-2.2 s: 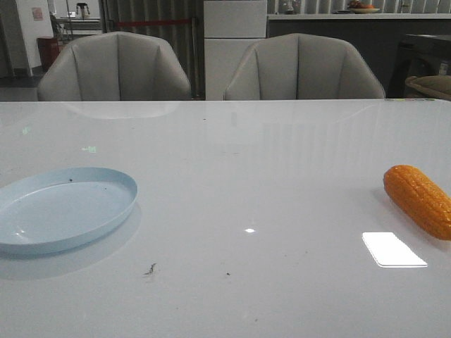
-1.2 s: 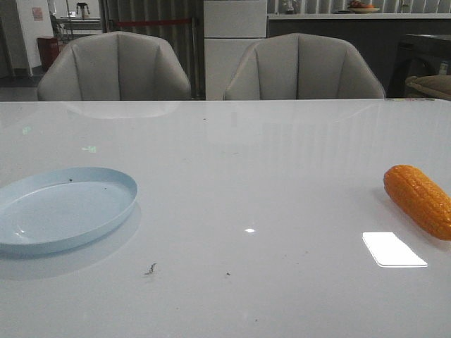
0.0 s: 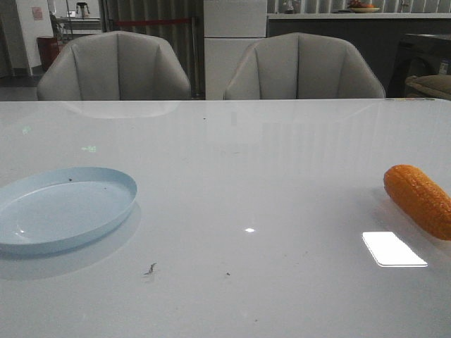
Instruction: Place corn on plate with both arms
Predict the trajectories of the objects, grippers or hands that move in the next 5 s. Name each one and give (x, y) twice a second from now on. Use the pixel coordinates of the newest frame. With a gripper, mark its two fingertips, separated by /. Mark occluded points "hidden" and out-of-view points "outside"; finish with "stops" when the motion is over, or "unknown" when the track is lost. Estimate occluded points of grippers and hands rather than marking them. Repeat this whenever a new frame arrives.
light blue plate: (58, 211) (58, 211) (58, 211) (58, 211) (58, 211) (61, 204) (98, 193) (175, 182) (230, 181) (223, 210) (223, 210)
robot's left gripper: outside outside outside outside outside/(4, 205) outside/(2, 216) (20, 148)/(29, 146) (121, 110)/(128, 107) (173, 191)/(181, 188) (148, 194)/(175, 191) (141, 15)/(170, 12)

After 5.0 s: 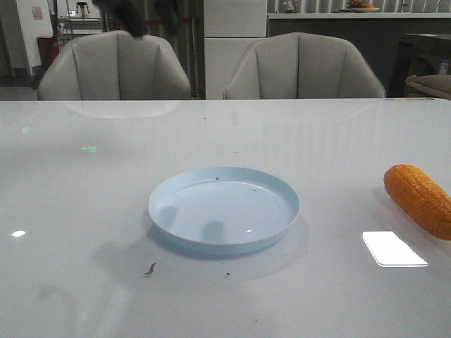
orange corn cob: (422, 202) (422, 202) (422, 202) (422, 202) (421, 200) (419, 196) (340, 140) (253, 181) (239, 191) (239, 196) (238, 200)
robot's left gripper: (146, 39)/(174, 36) outside outside outside outside outside outside outside outside outside outside
robot's right gripper: outside outside outside (418, 124)/outside (385, 187)/(432, 190) (391, 198)/(427, 198) (293, 105)/(323, 105) (207, 168)/(238, 163) (198, 187)/(238, 181) outside outside

